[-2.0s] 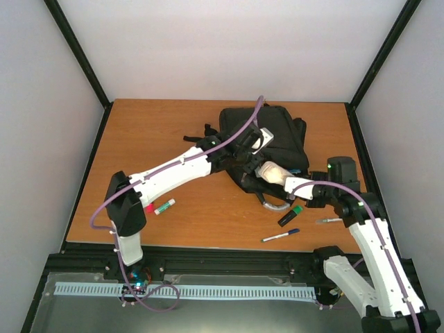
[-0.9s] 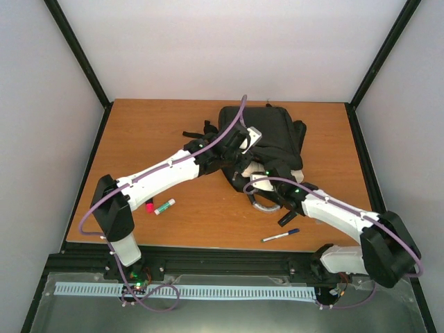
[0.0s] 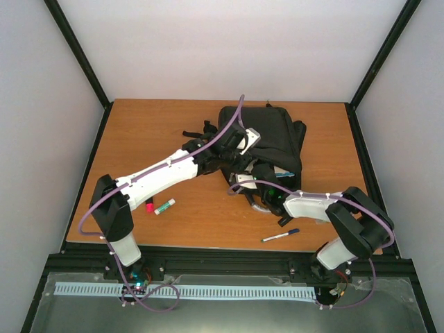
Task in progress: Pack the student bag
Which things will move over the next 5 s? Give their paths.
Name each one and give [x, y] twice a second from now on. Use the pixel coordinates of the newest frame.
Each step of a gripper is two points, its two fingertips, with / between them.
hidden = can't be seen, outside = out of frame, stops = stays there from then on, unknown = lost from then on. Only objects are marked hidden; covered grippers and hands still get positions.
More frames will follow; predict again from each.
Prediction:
black backpack: [262, 153] [260, 154] [260, 155] [260, 155] [257, 155] [253, 155] [249, 155] [241, 154] [243, 152] [249, 151] [250, 151]
robot's left gripper: [248, 157]/[248, 157] [247, 157]/[247, 157] [246, 159]/[246, 159] [246, 159]/[246, 159] [237, 161]/[237, 161] [224, 159]/[240, 170] [202, 155]/[224, 160] [189, 172]/[209, 175] [184, 179]/[198, 180] [198, 186]/[211, 189] [216, 186]/[227, 192]
robot's right gripper: [261, 171]/[260, 159] [258, 185]/[262, 161] [265, 190]/[266, 181] [266, 175]/[267, 172] [254, 163]/[255, 158] [254, 198]/[254, 185] [267, 197]/[271, 181] [251, 169]/[257, 158] [254, 175]/[261, 167] [270, 165]/[279, 159] [269, 166]/[278, 159]

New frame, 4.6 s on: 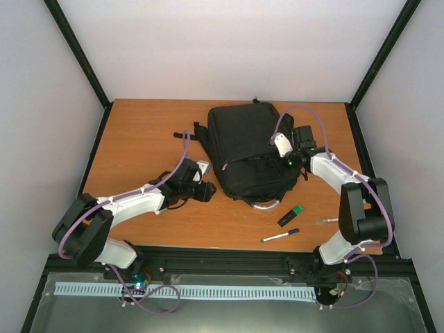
black backpack: [250, 151] [250, 151] [250, 151] [250, 152] [250, 152] [250, 152] [250, 152] [250, 152] [250, 152] [245, 153] [231, 163]
robot's left gripper: [204, 186]/[216, 190] [217, 188]/[227, 193] [223, 191]/[223, 191] [232, 202]/[232, 202] [246, 207]/[246, 207] [249, 206]/[253, 209] [229, 166]/[247, 172] [203, 144]/[220, 140] [206, 137]/[217, 133] [203, 142]/[204, 142] [179, 162]/[190, 156]
robot's right gripper: [269, 165]/[278, 159] [269, 166]/[278, 159] [269, 167]/[278, 160] [267, 173]/[274, 168] [267, 173]/[274, 168] [269, 169]/[278, 163] [283, 156]/[299, 146] [296, 174]/[311, 164] [303, 176]/[317, 165] [291, 181]/[302, 169] [291, 174]/[304, 161]

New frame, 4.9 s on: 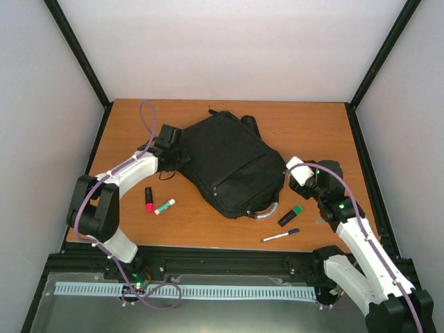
robot's left gripper: [180, 161]/[189, 156] [194, 162]/[208, 159] [194, 168]/[214, 171] [188, 164]/[210, 168] [189, 165]/[212, 168] [166, 159]/[193, 157] [183, 163]/[205, 161] [188, 170]/[208, 168] [188, 171]/[208, 169] stops
robot's right gripper: [292, 176]/[305, 163] [269, 193]/[277, 179] [259, 175]/[267, 165] [266, 169]/[276, 156] [261, 212]/[265, 197] [257, 207]/[263, 194] [261, 197]/[267, 188] [263, 199]/[267, 191] [259, 214]/[263, 206] [258, 211]/[262, 202] [262, 202]/[267, 195]

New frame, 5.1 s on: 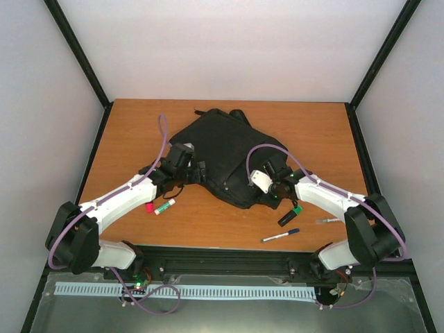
robot's left gripper: [188, 173]/[208, 171] [188, 175]/[207, 172] [189, 175]/[208, 172] [190, 176]/[209, 173] [194, 184]/[211, 180] [194, 183]/[211, 179] [194, 184]/[211, 180] [194, 184]/[211, 180] [194, 184]/[211, 180] [194, 185]/[211, 181] [212, 194]/[226, 191]
robot's right gripper: [263, 200]/[267, 193] [267, 198]/[270, 193] [264, 198]/[265, 196] [266, 202]/[266, 201] [264, 211]/[265, 209] [257, 211]/[262, 202] [258, 204]/[260, 201] [259, 204]/[263, 197] [260, 205]/[263, 200] [265, 198]/[266, 197] [264, 203]/[264, 202]

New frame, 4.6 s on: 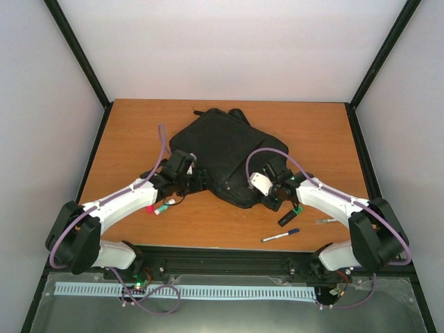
black backpack: [228, 157] [228, 157] [228, 157] [228, 157] [228, 157] [226, 160] [223, 162] [222, 164] [233, 159] stops
robot's left gripper: [197, 187]/[212, 182] [216, 197]/[231, 193] [219, 197]/[234, 192] [220, 197]/[234, 192] [227, 200]/[239, 196] [235, 197]/[235, 197] [226, 200]/[226, 200] [213, 204]/[214, 204] [202, 184]/[210, 182] [194, 184]/[210, 180] [213, 199]/[228, 195]
robot's right gripper: [265, 199]/[266, 197] [262, 202]/[262, 201] [260, 206]/[263, 201] [261, 202]/[261, 202] [261, 205]/[261, 204] [260, 206]/[260, 205] [273, 197]/[274, 196] [282, 191]/[283, 190] [268, 206]/[269, 205] [258, 203]/[258, 203] [250, 204]/[250, 204]

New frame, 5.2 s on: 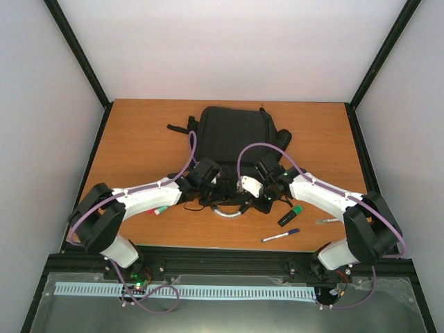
robot's left gripper: [220, 199]/[235, 195] [232, 199]/[241, 196] [232, 194]/[234, 193] [218, 206]/[233, 199] [225, 208]/[238, 201] [230, 200]/[232, 199] [229, 200]/[230, 200] [226, 202]/[227, 201] [225, 201]/[227, 200] [212, 178]/[235, 179] [190, 151]/[217, 159]
robot's right gripper: [250, 205]/[250, 205] [250, 205]/[250, 205] [251, 206]/[251, 206] [251, 206]/[251, 205] [251, 206]/[251, 205] [262, 203]/[262, 203] [277, 193]/[277, 193] [280, 180]/[281, 180] [279, 171]/[283, 167] [273, 161]/[293, 143] [273, 180]/[290, 159]

